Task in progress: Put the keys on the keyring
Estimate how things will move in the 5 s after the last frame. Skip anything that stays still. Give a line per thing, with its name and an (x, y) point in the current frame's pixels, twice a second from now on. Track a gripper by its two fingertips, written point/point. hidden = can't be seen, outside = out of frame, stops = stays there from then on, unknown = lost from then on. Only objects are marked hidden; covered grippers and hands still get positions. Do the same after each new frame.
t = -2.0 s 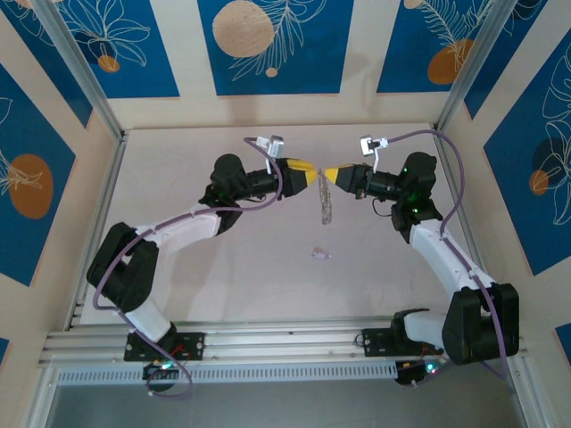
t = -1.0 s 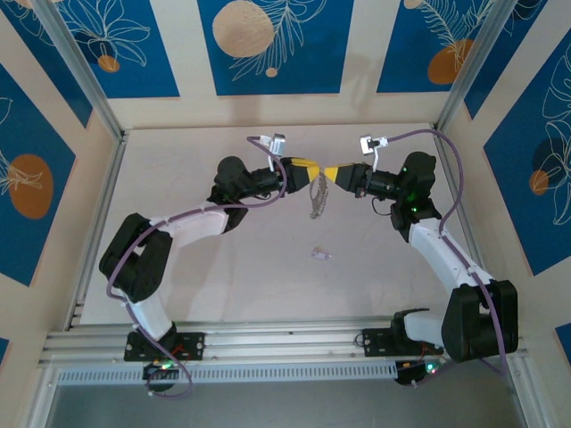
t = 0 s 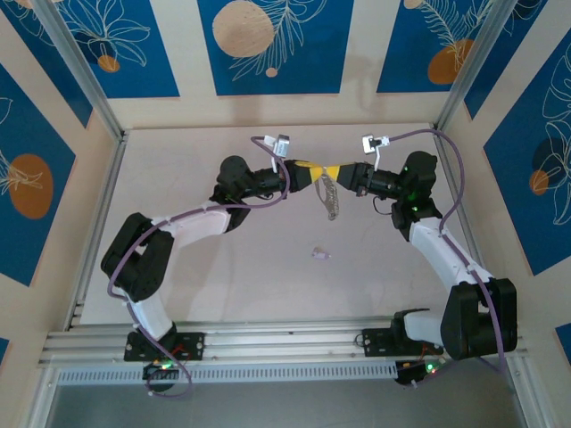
metal holder with keyrings: (327, 194) (326, 195) (324, 195) (320, 198) (322, 198) (320, 201) (320, 198) (327, 183) (325, 178) (322, 177) (318, 182)
robot's left gripper: (323, 171)/(323, 171) (325, 176)/(325, 176) (323, 176)/(323, 177) (321, 170)/(321, 171) (321, 174)/(321, 174) (322, 173)/(322, 173) (322, 165)/(321, 168) (308, 145)/(310, 157) (314, 145)/(315, 155) (318, 142)/(318, 152) (321, 146)/(321, 154)
robot's right gripper: (327, 169)/(327, 169) (328, 167)/(329, 166) (340, 165)/(342, 162) (338, 177)/(339, 172) (330, 178)/(331, 174) (328, 175)/(329, 173) (328, 171)/(328, 171) (334, 159)/(334, 159) (331, 153)/(331, 153) stops

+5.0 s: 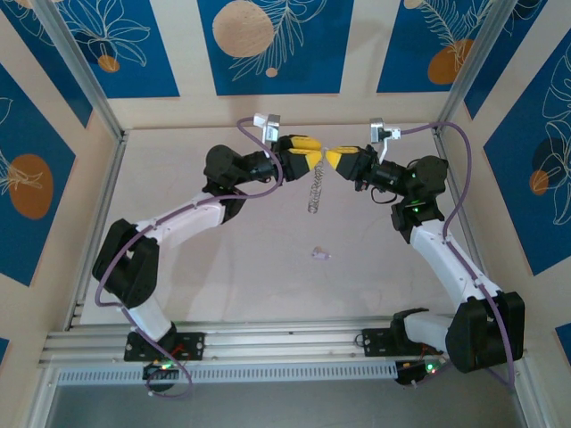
robot's left gripper: (321, 146)/(321, 154) (322, 151)/(322, 151) (326, 160)/(326, 161) (329, 163)/(329, 164) (330, 162)/(330, 163) (330, 161)/(330, 162) (327, 148)/(329, 161) (320, 143)/(323, 156) (326, 147)/(327, 157) (329, 148)/(329, 155) (330, 154)/(330, 154)
robot's right gripper: (327, 153)/(327, 152) (325, 154)/(325, 154) (342, 157)/(345, 152) (339, 169)/(341, 164) (336, 168)/(336, 163) (329, 165)/(330, 165) (334, 161)/(334, 160) (338, 155)/(339, 155) (335, 155)/(335, 154) stops

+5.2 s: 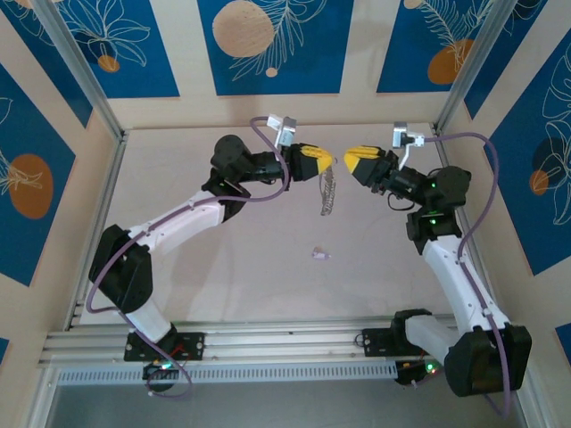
metal holder with keyrings: (327, 187) (330, 192) (329, 194) (328, 195) (329, 189) (330, 184) (329, 190) (328, 202) (324, 198) (322, 194) (322, 194)
robot's left gripper: (332, 159)/(332, 159) (335, 163)/(335, 164) (335, 167)/(335, 167) (336, 166)/(335, 166) (322, 153)/(324, 165) (319, 146)/(320, 155) (324, 147)/(323, 155) (315, 156)/(314, 165) (314, 162)/(311, 171) (316, 163)/(313, 171) (321, 163)/(318, 171)
robot's right gripper: (345, 156)/(346, 151) (345, 169)/(347, 161) (338, 171)/(339, 165) (335, 169)/(335, 168) (338, 159)/(339, 159) (339, 158)/(339, 157) (338, 160)/(338, 160) (336, 176)/(336, 175) (330, 175)/(330, 174) stops

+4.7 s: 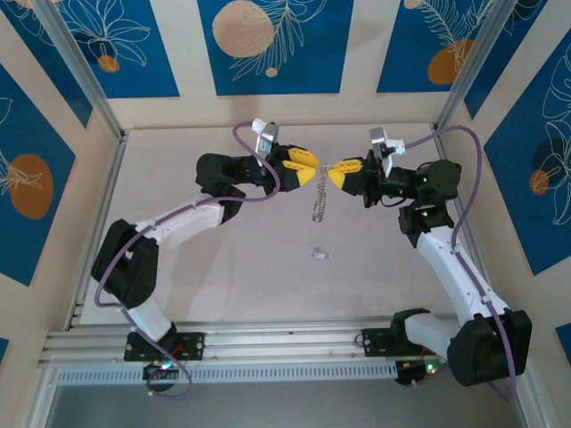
metal holder with keyrings: (321, 193) (322, 195) (323, 196) (320, 199) (318, 201) (313, 205) (315, 206) (319, 200) (320, 198) (323, 201) (323, 210)
robot's left gripper: (317, 163)/(314, 171) (323, 164)/(320, 172) (325, 169)/(325, 170) (324, 174)/(324, 174) (319, 176)/(319, 177) (318, 180)/(318, 180) (318, 181)/(318, 181) (318, 183)/(318, 184) (320, 183)/(320, 184) (323, 184)/(323, 184) (325, 187)/(325, 187)
robot's right gripper: (329, 172)/(329, 171) (329, 171)/(329, 170) (329, 171)/(329, 170) (352, 165)/(355, 155) (348, 170)/(351, 163) (334, 178)/(335, 171) (328, 182)/(329, 174) (325, 183)/(326, 176) (323, 186)/(322, 182) stops

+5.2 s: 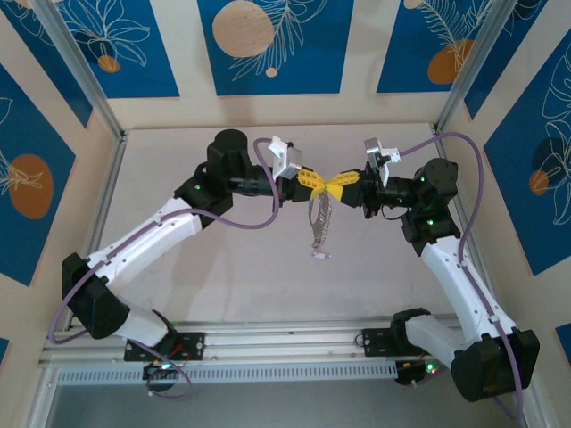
metal holder with keyrings: (320, 217) (324, 205) (330, 186) (327, 187) (324, 189) (326, 189) (327, 190) (324, 197) (317, 205) (312, 211) (312, 211)
robot's left gripper: (325, 187)/(325, 188) (323, 169)/(326, 189) (317, 153)/(322, 168) (321, 150)/(326, 165) (323, 154)/(327, 165) (327, 160)/(328, 164) (328, 164)/(328, 164) (322, 171)/(322, 171) (317, 187)/(317, 187) stops
robot's right gripper: (327, 185)/(327, 184) (334, 177)/(334, 176) (338, 159)/(338, 158) (336, 155)/(336, 155) (332, 157)/(332, 156) (332, 157)/(332, 157) (342, 157)/(342, 147) (347, 167)/(351, 157) (338, 182)/(339, 171) (328, 188)/(329, 178) (324, 189)/(324, 182)

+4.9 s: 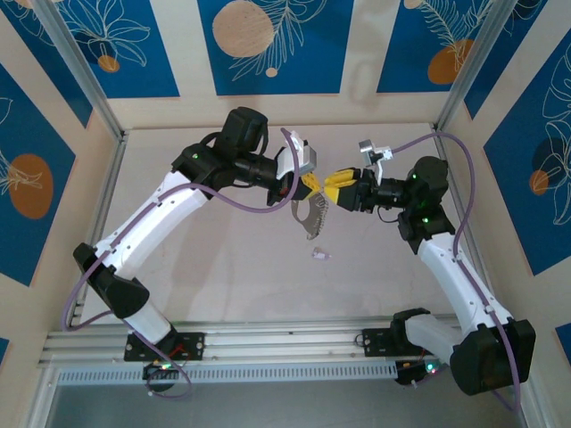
metal holder with keyrings: (311, 211) (316, 207) (317, 201) (325, 191) (326, 190) (325, 188) (325, 188) (324, 193) (316, 197) (313, 201) (312, 204)
robot's left gripper: (318, 189)/(318, 189) (317, 188)/(317, 188) (300, 157)/(306, 171) (306, 146)/(310, 157) (315, 147)/(317, 158) (324, 154)/(324, 165) (329, 160)/(329, 161) (328, 167)/(328, 168) (318, 180)/(318, 181) stops
robot's right gripper: (325, 189)/(325, 181) (321, 188)/(321, 188) (327, 179)/(327, 179) (333, 165)/(333, 165) (333, 161)/(333, 160) (332, 160)/(332, 160) (332, 160)/(332, 160) (348, 165)/(350, 156) (336, 179)/(337, 169) (326, 181)/(326, 173) (319, 180)/(319, 174)

